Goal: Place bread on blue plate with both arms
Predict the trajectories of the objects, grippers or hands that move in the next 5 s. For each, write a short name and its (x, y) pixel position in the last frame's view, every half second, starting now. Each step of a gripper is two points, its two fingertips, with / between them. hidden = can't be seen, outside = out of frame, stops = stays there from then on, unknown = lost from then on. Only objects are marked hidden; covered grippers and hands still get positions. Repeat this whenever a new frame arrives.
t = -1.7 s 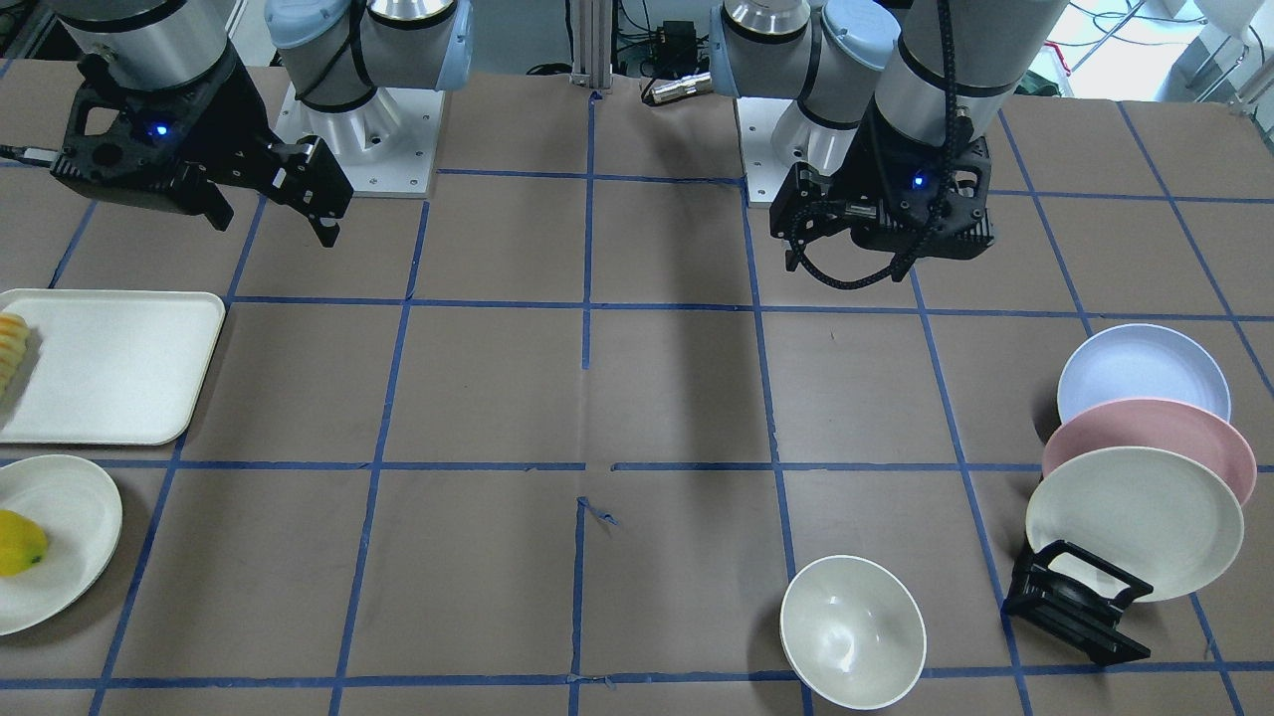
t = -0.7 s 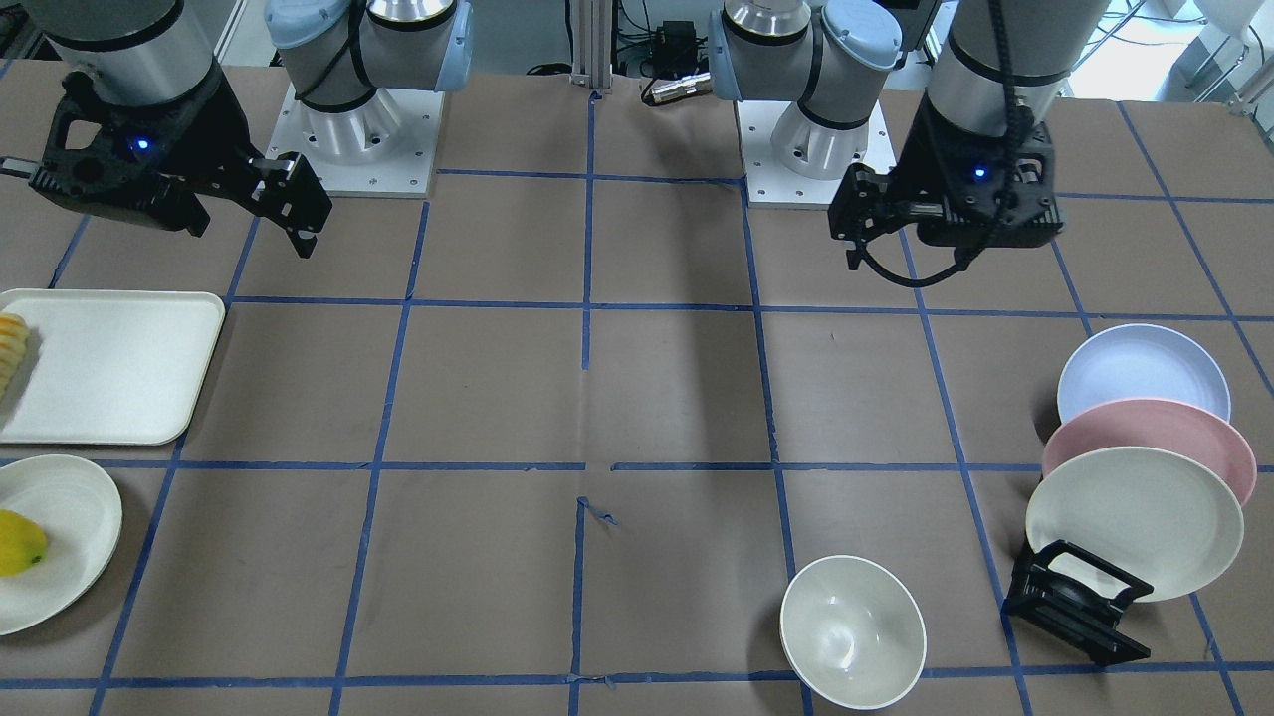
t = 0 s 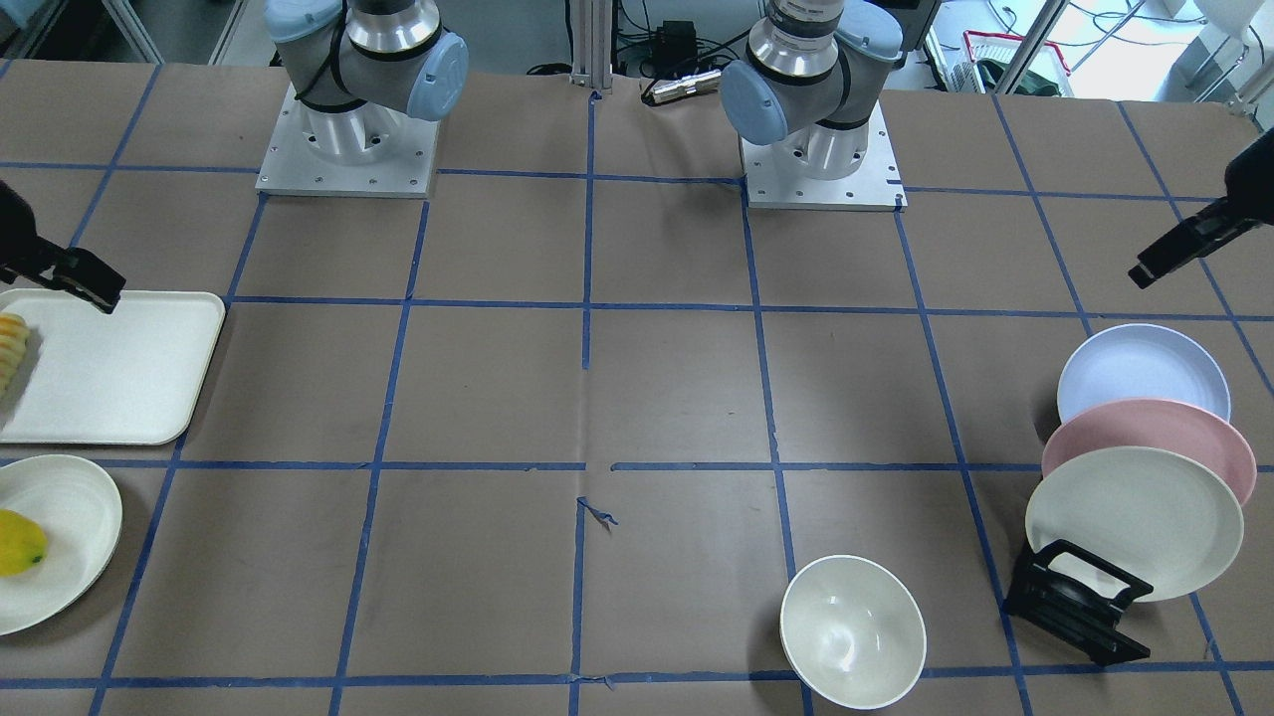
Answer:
ridged yellow bread: (4, 358) (4, 358) (4, 358) (3, 352) (2, 340) (1, 328) (21, 323) (84, 324) (180, 322) (277, 320) (326, 329)
blue plate: (1143, 386) (1143, 386) (1143, 386) (1142, 387) (1142, 388) (1141, 389) (1142, 392) (1143, 370) (1139, 302) (1135, 234) (976, 286)
robot's left gripper: (1207, 244)/(1142, 280) (1260, 259)/(1224, 304) (1230, 312)/(1202, 356) (1211, 339)/(1183, 379) (1202, 347)/(1179, 379) (1196, 357)/(1183, 375) (1192, 363)/(1189, 368) (1198, 360)/(1198, 360) (1235, 313)/(1235, 313) (1213, 188)/(1213, 188) (1028, 217)/(1028, 217)
robot's right gripper: (107, 304)/(17, 277) (5, 338)/outside outside (6, 368)/outside outside outside outside (90, 318)/(82, 318) (192, 314)/(183, 314) (284, 317)/(276, 316) (325, 318)/(317, 317)

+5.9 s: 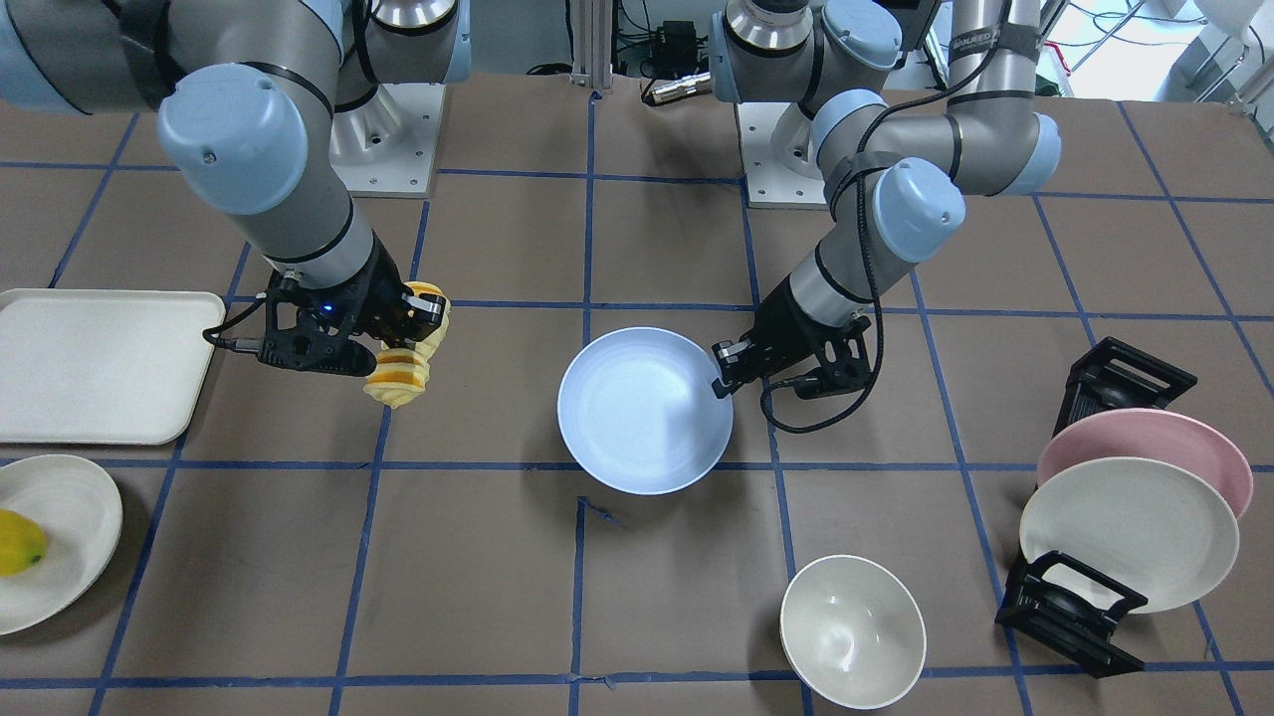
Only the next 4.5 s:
ridged yellow bread: (408, 346) (467, 377) (525, 408) (572, 432) (585, 432) (597, 433) stops
blue plate: (645, 410) (625, 417) (606, 424) (591, 430) stops
robot's left gripper: (719, 392)/(719, 392) (674, 408)/(674, 408) (667, 419)/(658, 419) (723, 408)/(659, 406) (864, 361)/(778, 354) (929, 282)/(830, 275) (915, 277)/(819, 277) stops
robot's right gripper: (412, 346)/(404, 345) (461, 392)/(454, 392) (532, 410)/(526, 409) (575, 425)/(568, 425) (591, 430)/(585, 429) (599, 425)/(580, 422) (611, 421)/(560, 415) (515, 376)/(434, 361) (365, 316)/(282, 285) (339, 267)/(253, 237)

